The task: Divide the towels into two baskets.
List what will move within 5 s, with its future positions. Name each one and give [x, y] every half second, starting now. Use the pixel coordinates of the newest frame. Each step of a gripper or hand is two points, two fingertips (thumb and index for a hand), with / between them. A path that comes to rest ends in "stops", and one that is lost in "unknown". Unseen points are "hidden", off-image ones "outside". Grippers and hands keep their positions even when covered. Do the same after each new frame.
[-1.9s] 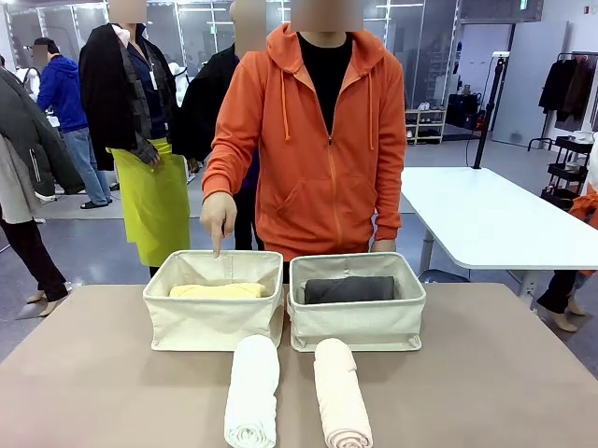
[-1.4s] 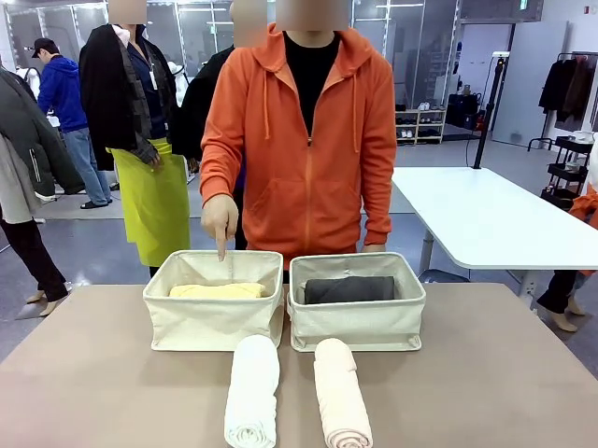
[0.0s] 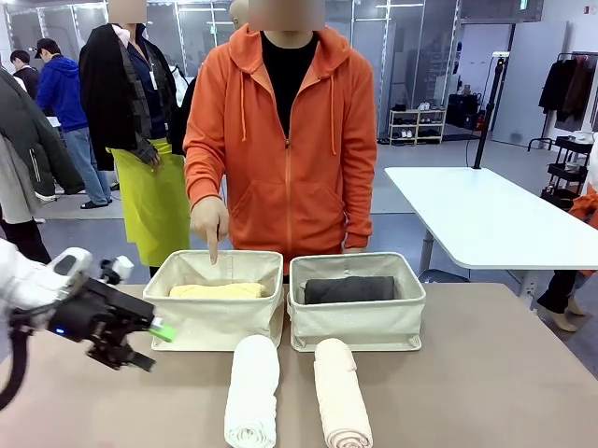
rolled white towel: [252, 393] [252, 393] [253, 393] [257, 392] [260, 383] [245, 353] [207, 330] [187, 335] [190, 308] [201, 275] [206, 273]
hand on the left: [221, 239]/[213, 264] [224, 240]/[216, 265] [226, 241]/[218, 265] [226, 240]/[217, 265] [225, 240]/[216, 265] [224, 240]/[215, 265] [223, 241]/[215, 266] [223, 242]/[215, 268] [223, 242]/[215, 266] [224, 240]/[216, 265] [233, 239]/[224, 257]
robot's left gripper: [175, 339]/[156, 366] [233, 370]/[208, 394] [257, 387]/[229, 411] [259, 395]/[244, 409] [259, 392]/[249, 401] [249, 360]/[242, 363] [178, 339]/[175, 333] [162, 344]/[161, 337] [161, 325]/[162, 316] [175, 273]/[178, 263] [185, 267]/[189, 259]

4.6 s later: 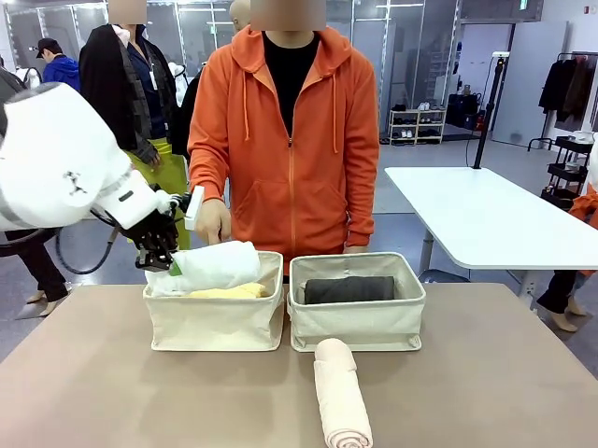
rolled white towel: [204, 269] [207, 274] [210, 280] [209, 291] [207, 299] stops
hand on the left: [224, 240]/[217, 264] [235, 239]/[225, 255] [246, 237]/[234, 245] [245, 250]/[235, 257] [245, 260]/[237, 268] [250, 261]/[241, 269] [252, 261]/[244, 269] [254, 261]/[246, 270] [251, 261]/[242, 269] [246, 256]/[236, 264] [240, 249]/[229, 258]
hand on the right: [344, 265]/[350, 276] [345, 266]/[351, 277] [346, 266]/[352, 277] [351, 267]/[357, 278] [355, 267]/[362, 278] [358, 266]/[365, 277] [359, 267]/[365, 278] [360, 267]/[366, 278] [356, 267]/[363, 278] [361, 267]/[367, 278] [369, 266]/[375, 277]
robot's left gripper: [178, 271]/[181, 261] [186, 268]/[189, 259] [186, 279]/[194, 260] [185, 280]/[196, 251] [186, 282]/[198, 251] [186, 282]/[198, 251] [190, 278]/[201, 248] [147, 275]/[164, 253] [15, 306]/[45, 299] outside outside

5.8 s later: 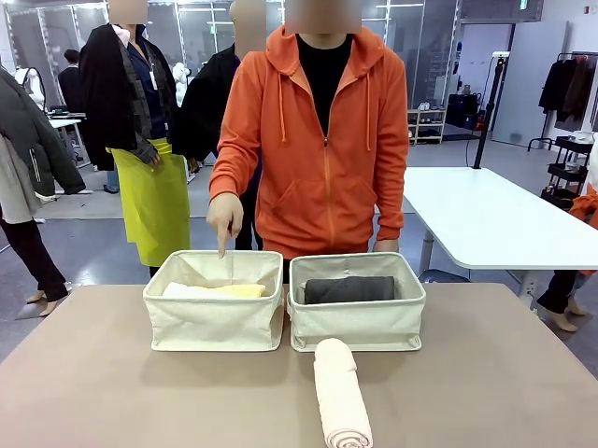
rolled pale pink towel: [342, 397] [342, 397] [342, 397] [342, 397] [342, 397] [342, 397] [341, 397] [340, 397] [337, 396] [345, 382] [348, 349]
hand on the left: [234, 236]/[221, 258] [230, 235]/[218, 256] [224, 234]/[214, 256] stops
hand on the right: [374, 260]/[380, 272] [359, 263]/[365, 274] [345, 263]/[351, 274] [335, 263]/[342, 274] stops
robot's right gripper: outside outside [524, 356]/[515, 333] [412, 361]/[387, 343] [370, 396]/[338, 379] [351, 414]/[321, 400] [339, 414]/[325, 408] [338, 413]/[325, 407] [337, 413]/[324, 409] [337, 394]/[322, 398] [369, 356]/[359, 371]

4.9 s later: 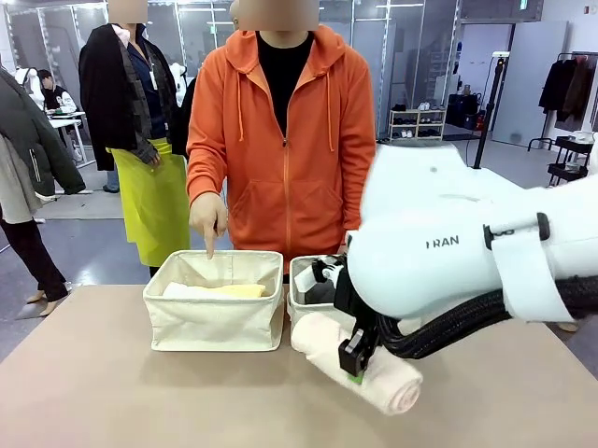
rolled pale pink towel: [356, 363] [313, 304] [273, 291] [271, 278] [257, 269] [224, 268] [219, 271] [223, 278] [233, 275] stops
hand on the left: [221, 234]/[210, 259] [220, 234]/[209, 259] [219, 234]/[208, 258] [219, 234]/[208, 257] [220, 240]/[210, 260] [223, 256]/[216, 267] [220, 260]/[213, 268] stops
hand on the right: [338, 263]/[345, 274] [337, 263]/[344, 274] [336, 263]/[343, 275] [336, 264]/[342, 275] [335, 264]/[341, 276] [334, 265]/[340, 276] [330, 265]/[337, 276] stops
robot's right gripper: [366, 369]/[354, 383] [325, 302]/[323, 318] [284, 294]/[283, 309] [287, 292]/[286, 307] [272, 255]/[272, 268] [235, 263]/[234, 274] [230, 266]/[229, 279] [230, 260]/[228, 287] stops

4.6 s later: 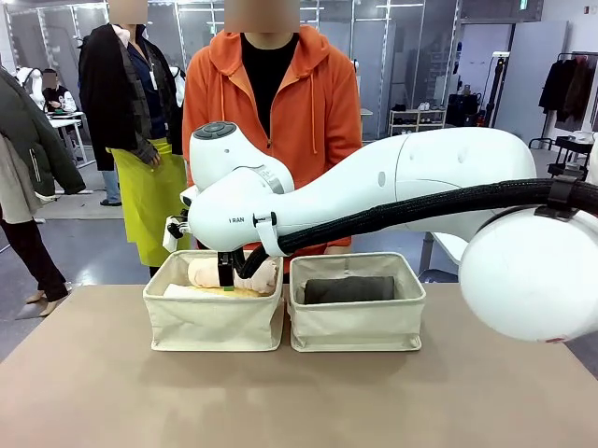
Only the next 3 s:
robot's right gripper: [231, 257]/[227, 287] [231, 257]/[227, 287] [227, 237]/[217, 266] [289, 235]/[264, 242] [406, 272]/[383, 253] [512, 297]/[506, 263] [596, 311]/outside

